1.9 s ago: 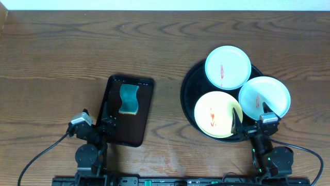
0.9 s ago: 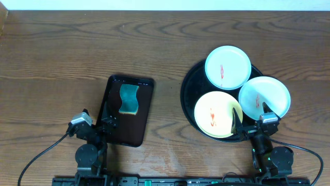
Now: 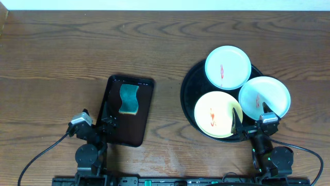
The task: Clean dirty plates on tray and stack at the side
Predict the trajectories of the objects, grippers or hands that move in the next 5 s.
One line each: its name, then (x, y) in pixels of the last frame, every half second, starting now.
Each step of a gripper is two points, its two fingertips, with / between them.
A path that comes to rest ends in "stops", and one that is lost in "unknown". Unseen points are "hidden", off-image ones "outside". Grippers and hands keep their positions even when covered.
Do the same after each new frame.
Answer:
robot's left gripper: (85, 110)/(105, 103) (85, 110)/(105, 103) (85, 110)/(105, 103) (83, 110)/(103, 102) (89, 108)/(110, 102) (91, 90)/(114, 85) (104, 93)/(125, 87) (116, 93)/(131, 91) (128, 97)/(130, 97) (120, 102)/(132, 100) (130, 109)/(131, 108)
robot's right gripper: (234, 108)/(262, 104) (234, 108)/(262, 104) (234, 108)/(262, 104) (234, 108)/(262, 103) (231, 109)/(258, 103) (234, 93)/(262, 88) (219, 81)/(241, 79) (225, 100)/(242, 101) stops

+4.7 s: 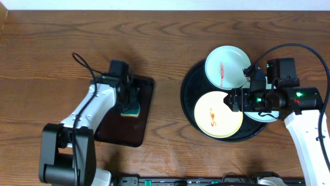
green and yellow sponge: (131, 102) (133, 102) (135, 102) (136, 102) (135, 102) (134, 101) (132, 100) (145, 94) (178, 93) (179, 92) (191, 95)
yellow plate: (218, 114) (218, 114) (218, 114) (218, 114) (218, 114) (218, 114) (218, 114) (209, 108) (207, 104) (207, 103) (206, 102)
robot's left gripper: (123, 108)/(134, 106) (128, 109)/(129, 109) (122, 100)/(131, 98) (127, 105)/(135, 102) (127, 99)/(138, 96) (131, 102)/(133, 102) (128, 95)/(130, 95) (144, 90)/(146, 90) (177, 90)/(178, 90) (178, 89)/(179, 89) (192, 88)/(193, 88)
robot's right gripper: (225, 100)/(242, 101) (227, 102)/(245, 104) (232, 115)/(249, 119) (234, 114)/(250, 119) (234, 113)/(250, 118) (234, 116)/(251, 121) (233, 124)/(240, 126) (230, 114)/(230, 114) (224, 109)/(229, 110) (227, 100)/(227, 100) (227, 104)/(227, 104)

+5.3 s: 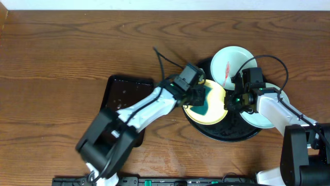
green and yellow sponge: (200, 100) (194, 100) (206, 104) (207, 105) (195, 99) (207, 97) (201, 97) (194, 97) (176, 99) (149, 104) (127, 108)
robot's left gripper: (200, 96)/(201, 97) (188, 96)/(189, 96) (204, 97)/(205, 97) (210, 106)/(211, 106) (184, 92)/(185, 93) (208, 93)/(209, 94) (211, 106)/(212, 106) (184, 90)/(185, 90) (175, 77)/(176, 78) (128, 89)/(129, 89) (119, 102)/(132, 98)
robot's right gripper: (227, 104)/(227, 104) (226, 105)/(226, 105) (226, 105)/(226, 105) (226, 105)/(226, 105) (225, 106)/(225, 106) (225, 106)/(225, 106) (226, 106)/(226, 106) (225, 106)/(225, 106) (225, 106)/(225, 106) (225, 105)/(225, 105) (233, 94)/(233, 94)

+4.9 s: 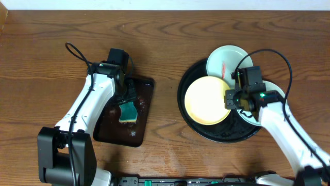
yellow plate: (208, 100) (210, 92) (208, 89) (210, 87) (211, 86) (211, 86) (212, 86) (262, 74) (315, 81) (308, 92) (305, 93)
robot's left gripper: (120, 101)/(131, 99) (121, 101)/(135, 97) (114, 94)/(134, 89) stops
robot's right gripper: (232, 97)/(232, 97) (237, 88)/(237, 88) (228, 87)/(228, 87) (226, 85)/(226, 85) (226, 85)/(226, 85) (226, 85)/(226, 85) (225, 84)/(225, 84) (279, 77)/(279, 77) outside (325, 100)/(328, 111) (296, 94)/(303, 102)

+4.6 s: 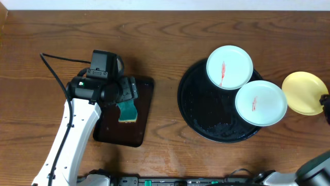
light blue plate: (261, 103) (261, 101) (261, 100) (237, 99) (216, 104) (211, 108) stops
robot's left gripper: (113, 94)/(135, 89) (113, 94)/(135, 89) (113, 94)/(135, 89) (113, 94)/(135, 89) (113, 94)/(135, 89) (113, 93)/(135, 88) (122, 112)/(131, 109) (122, 112)/(132, 109) (118, 100)/(128, 98) (116, 103)/(128, 101) (119, 111)/(128, 109)
robot's right gripper: (326, 95)/outside (291, 96)/(299, 102) (285, 110)/(285, 110) (267, 103)/(267, 103) (234, 107)/(237, 107) (238, 94)/(246, 95) (234, 94)/(243, 94) (234, 94)/(243, 94) (234, 94)/(242, 94) (235, 95)/(242, 94) (236, 95)/(247, 95)

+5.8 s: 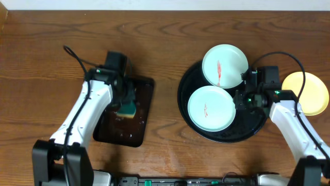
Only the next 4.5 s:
green and yellow sponge: (127, 104) (155, 101) (183, 98) (200, 103) (201, 110) (207, 107) (206, 108) (199, 106) (208, 106) (202, 107)
robot's left gripper: (125, 98)/(126, 97) (171, 85)/(172, 85) (193, 84)/(194, 84) (202, 103)/(203, 103) (196, 105)/(197, 105) (208, 104)/(209, 104) (210, 105)/(211, 105) (190, 97)/(191, 97) (217, 99)/(218, 99) (205, 107)/(206, 107)
robot's right gripper: (234, 100)/(239, 100) (227, 106)/(230, 106) (232, 102)/(239, 102) (233, 107)/(236, 107) (231, 107)/(231, 107) (230, 107)/(230, 107) (230, 107)/(230, 107) (228, 107)/(228, 107) stops

